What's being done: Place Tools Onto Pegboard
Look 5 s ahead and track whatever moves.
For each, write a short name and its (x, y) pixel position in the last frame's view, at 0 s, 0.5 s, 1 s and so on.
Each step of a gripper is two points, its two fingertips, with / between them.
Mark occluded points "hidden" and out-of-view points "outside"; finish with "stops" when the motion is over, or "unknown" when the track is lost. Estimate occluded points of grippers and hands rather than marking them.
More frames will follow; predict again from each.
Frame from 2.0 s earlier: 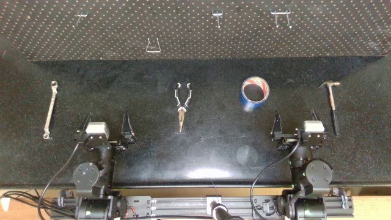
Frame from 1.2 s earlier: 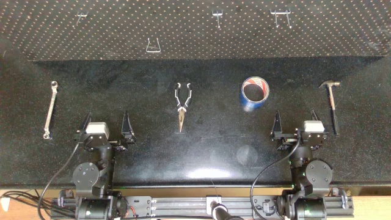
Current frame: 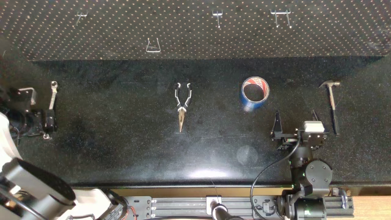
silver ring wrench: (51, 110) (51, 110) (51, 108) (53, 105) (57, 98) (67, 79) (77, 61) (84, 48) (92, 38) stops
robot's left gripper: (20, 130)/(54, 124) (33, 124)/(62, 122) (39, 120)/(58, 120) (44, 116)/(44, 116) (55, 111)/(56, 111) (83, 71)/(84, 71) (87, 65)/(88, 65) (90, 62)/(90, 62) (82, 61)/(104, 57) (136, 115)/(161, 106) (170, 99)/(199, 96)

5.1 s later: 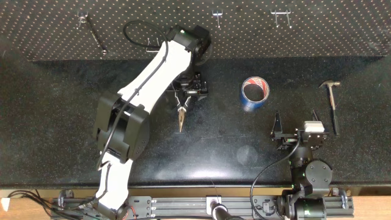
robot's left gripper: (168, 98)/(198, 97) (172, 88)/(200, 88) (173, 92)/(200, 92) (170, 98)/(197, 97) (170, 94)/(197, 93) (175, 94)/(192, 93) (178, 93)/(189, 92) (177, 94)/(191, 92) (178, 95)/(189, 94) (176, 93)/(189, 92) (156, 59)/(172, 57)

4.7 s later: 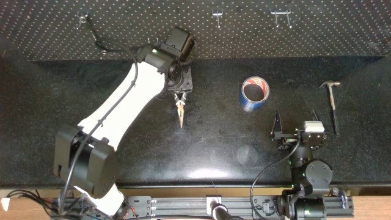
needle-nose pliers: (180, 99) hidden (148, 26) (147, 30) (146, 44) (153, 43) stops
robot's left gripper: (174, 86)/(188, 84) (136, 51)/(152, 48) (138, 17)/(156, 16) (140, 13)/(157, 11) (138, 34)/(153, 31) (127, 39)/(157, 28) (96, 103)/(126, 102) (99, 112)/(131, 112) stops
robot's right gripper: (276, 111)/(309, 111) (276, 111)/(309, 111) (276, 111)/(309, 111) (276, 111)/(309, 111) (276, 111)/(309, 111) (276, 111)/(309, 111) (276, 111)/(309, 111) (276, 111)/(309, 111) (276, 111)/(309, 111) (246, 74)/(274, 78) (223, 85)/(249, 89)

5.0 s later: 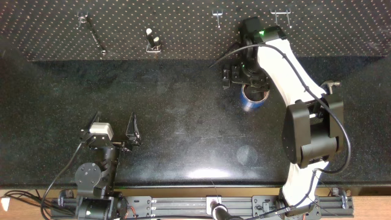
blue tape roll: (254, 92) (248, 91) (248, 42) (235, 35) (222, 28) (210, 21) (213, 23) (216, 25) stops
robot's right gripper: (223, 85)/(249, 89) (233, 92)/(234, 92) (229, 41)/(230, 41) (199, 30)/(200, 31) (194, 14)/(195, 15) (192, 16)/(193, 16) (182, 13)/(201, 19) (184, 26)/(201, 32) (292, 103)/(323, 116) (319, 108)/(347, 106) (321, 113)/(348, 112)

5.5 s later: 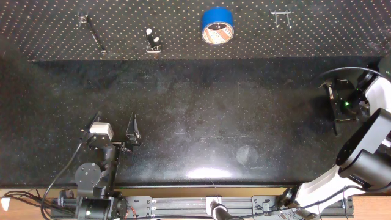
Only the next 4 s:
small claw hammer: (333, 105) (322, 79) (295, 46) (282, 29) stops
robot's right gripper: (334, 116)/(335, 116) (319, 91)/(321, 91) (283, 54)/(284, 54) (273, 43)/(274, 43) (259, 41)/(285, 40) (283, 111)/(315, 109) (277, 119)/(306, 120) (273, 111)/(303, 110) (273, 111)/(303, 110)

